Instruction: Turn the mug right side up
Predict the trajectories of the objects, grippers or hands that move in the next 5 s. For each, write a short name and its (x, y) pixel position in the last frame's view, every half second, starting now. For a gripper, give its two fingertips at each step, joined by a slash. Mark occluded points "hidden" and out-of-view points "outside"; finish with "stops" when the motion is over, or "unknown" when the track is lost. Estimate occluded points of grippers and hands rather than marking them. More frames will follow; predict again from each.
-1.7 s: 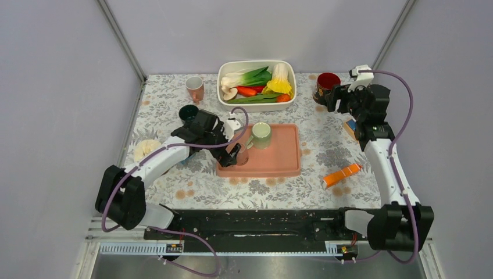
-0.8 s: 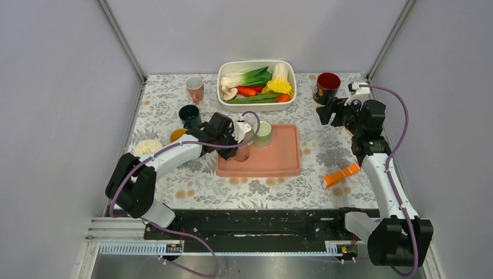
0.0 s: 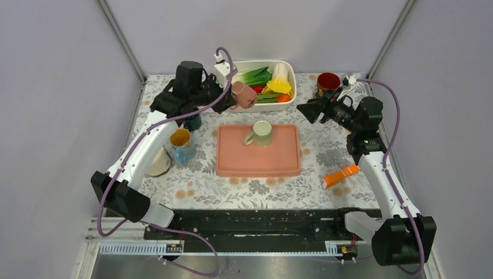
small pink mug: (243, 96) (248, 95) (252, 95) (255, 96) (255, 97) (256, 98) (256, 97) (266, 95) (293, 94) (317, 107) (323, 113)
robot's left gripper: (235, 100)/(236, 101) (241, 96)/(242, 96) (251, 104)/(251, 104) (252, 105)/(252, 106) (254, 108)/(254, 108) (256, 110)/(256, 110) (257, 110)/(258, 110) (263, 119)/(264, 120) (243, 103)/(248, 105) (214, 101)/(228, 112) (207, 130)/(221, 142)
robot's right gripper: (297, 106)/(307, 100) (271, 111)/(276, 105) (258, 114)/(259, 110) (256, 116)/(257, 112) (257, 113)/(258, 110) (258, 111)/(259, 109) (260, 109)/(260, 109) (269, 105)/(269, 105) (294, 105)/(296, 104) (321, 120)/(325, 118) (331, 123)/(334, 122)

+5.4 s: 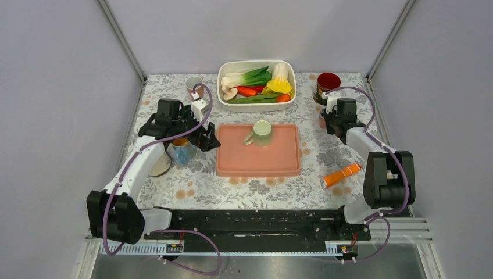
light green mug: (260, 134) (260, 134) (260, 134) (260, 134) (260, 134) (260, 134) (260, 134) (260, 134) (264, 133) (268, 111) (270, 89)
robot's left gripper: (207, 132)/(220, 144) (208, 132)/(220, 144) (208, 132)/(220, 144) (208, 132)/(221, 144) (211, 132)/(223, 144) (230, 134)/(243, 148) (243, 128)/(253, 141) (249, 133)/(253, 139) (252, 135)/(253, 136) (270, 99)/(271, 100) (265, 101)/(265, 101)
robot's right gripper: (328, 126)/(331, 125) (326, 118)/(329, 118) (328, 124)/(331, 123) (332, 123)/(335, 122) (330, 123)/(342, 119) (327, 114)/(350, 107) (320, 126)/(342, 121) (317, 129)/(338, 123) (313, 130)/(332, 124) (303, 114)/(311, 109) (284, 113)/(286, 108)

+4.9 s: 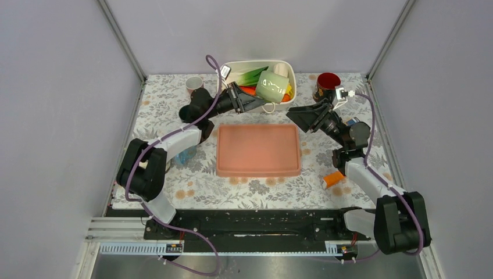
light green mug: (271, 89) (270, 88) (269, 88) (268, 88) (268, 88) (276, 87) (291, 87) (307, 103) (323, 119) (331, 131) (331, 137)
robot's left gripper: (265, 100)/(265, 100) (262, 99)/(261, 99) (264, 102)/(263, 102) (267, 103)/(266, 103) (267, 104)/(267, 104) (272, 108)/(270, 109) (260, 100)/(259, 102) (226, 93)/(233, 99) (201, 125)/(216, 136) (191, 142)/(206, 153) (188, 145)/(203, 156)
robot's right gripper: (287, 112)/(290, 108) (273, 110)/(275, 107) (271, 107)/(272, 104) (269, 104)/(269, 103) (269, 103)/(269, 102) (276, 101)/(276, 100) (294, 101)/(296, 100) (315, 117)/(319, 116) (326, 136)/(330, 135) (335, 146)/(339, 144) (337, 151)/(341, 150)

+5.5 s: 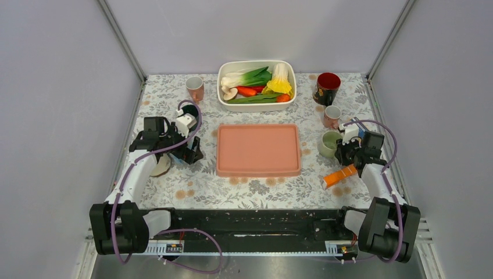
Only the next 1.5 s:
robot's left gripper: (188, 145)/(203, 155) (187, 145)/(202, 155) (140, 115)/(170, 124) (134, 129)/(167, 140)
robot's right gripper: (336, 154)/(339, 153) (333, 152)/(351, 144) (355, 134)/(389, 127) (358, 170)/(404, 166)

